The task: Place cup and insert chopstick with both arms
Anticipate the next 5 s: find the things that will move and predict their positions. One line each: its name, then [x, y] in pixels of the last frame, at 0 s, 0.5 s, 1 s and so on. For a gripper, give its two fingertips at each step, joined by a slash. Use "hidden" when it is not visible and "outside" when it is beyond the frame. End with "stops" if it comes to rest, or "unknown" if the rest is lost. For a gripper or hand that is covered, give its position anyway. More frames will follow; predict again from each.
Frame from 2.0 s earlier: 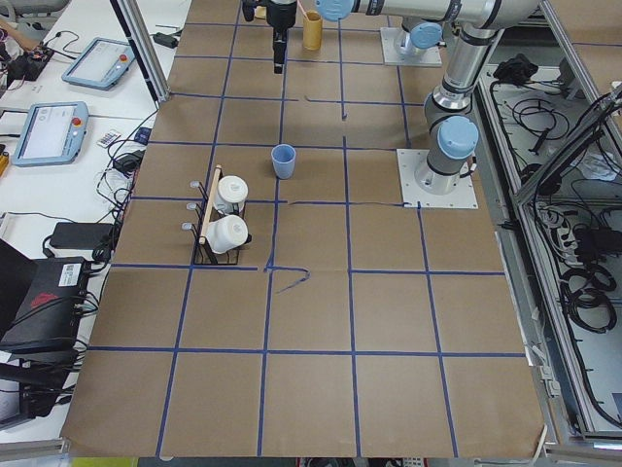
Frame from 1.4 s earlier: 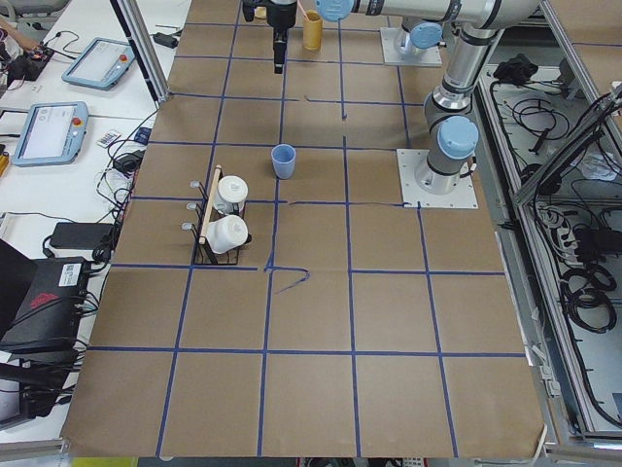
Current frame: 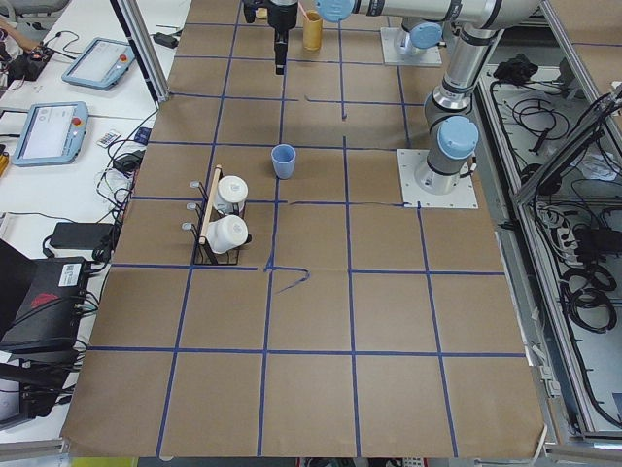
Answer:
light blue cup: [283, 161] [283, 161] [283, 161] [283, 161] [283, 161] [283, 161] [283, 161] [283, 161] [282, 150] [280, 132] [279, 116]
right gripper: [280, 75]/[280, 69] [280, 75]/[280, 69] [279, 75]/[280, 69] [280, 88]/[280, 82] [281, 117]/[281, 110] [282, 145]/[282, 138] [283, 161]/[283, 153] [283, 169]/[282, 161] [282, 158]/[281, 151] [281, 137]/[280, 131] [280, 119]/[279, 115]

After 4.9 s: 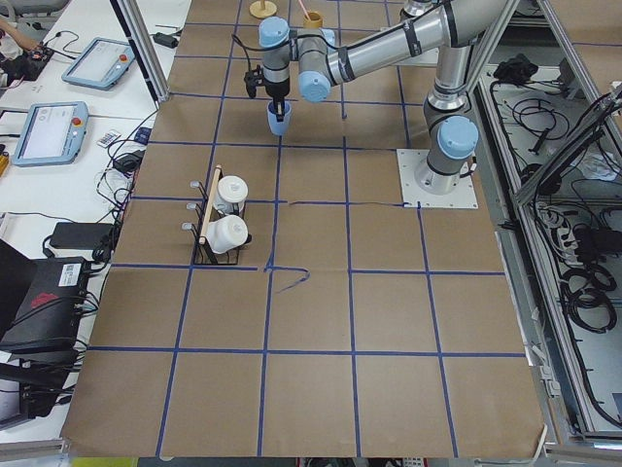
light blue cup: [279, 118] [280, 99] [281, 85] stops
pink chopstick: [306, 15] hidden hidden hidden hidden hidden [275, 47] [275, 48] [274, 55] [273, 66] [272, 69]
right gripper: [280, 122]/[279, 117] [284, 101]/[282, 96] [287, 87]/[287, 81] [289, 87]/[294, 80] [280, 87]/[286, 80] [274, 86]/[279, 79] [279, 79]/[283, 73] [282, 74]/[286, 68] stops

